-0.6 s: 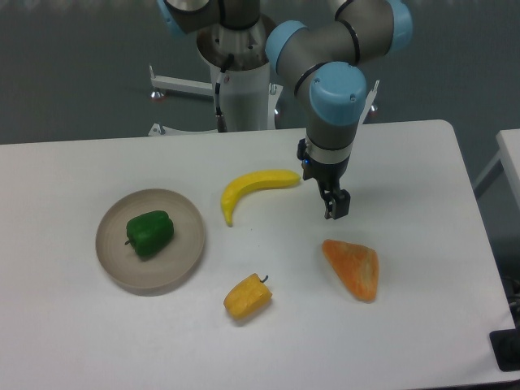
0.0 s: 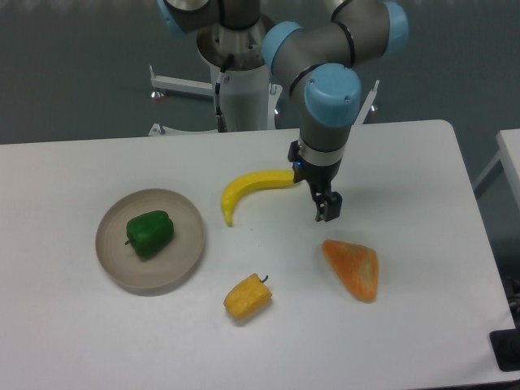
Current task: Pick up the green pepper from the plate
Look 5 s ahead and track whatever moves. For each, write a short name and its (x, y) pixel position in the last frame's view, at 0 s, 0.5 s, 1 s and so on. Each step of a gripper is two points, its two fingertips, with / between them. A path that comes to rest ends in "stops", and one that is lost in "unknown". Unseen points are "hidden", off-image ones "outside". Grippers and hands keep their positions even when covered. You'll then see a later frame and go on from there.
green pepper: (149, 233) (149, 233) (149, 233) (150, 233) (150, 234) (151, 234) (165, 226) (220, 204) (282, 191) (303, 197) (323, 202)
gripper: (321, 217)/(300, 182) (255, 224)/(233, 189) (191, 226)/(169, 192) (157, 234)/(134, 202) (154, 244)/(131, 213) (155, 251)/(143, 234) (157, 239)/(154, 236) (222, 210)/(218, 207) (289, 192)/(286, 188) (318, 204)/(315, 200) (318, 210)/(316, 205)

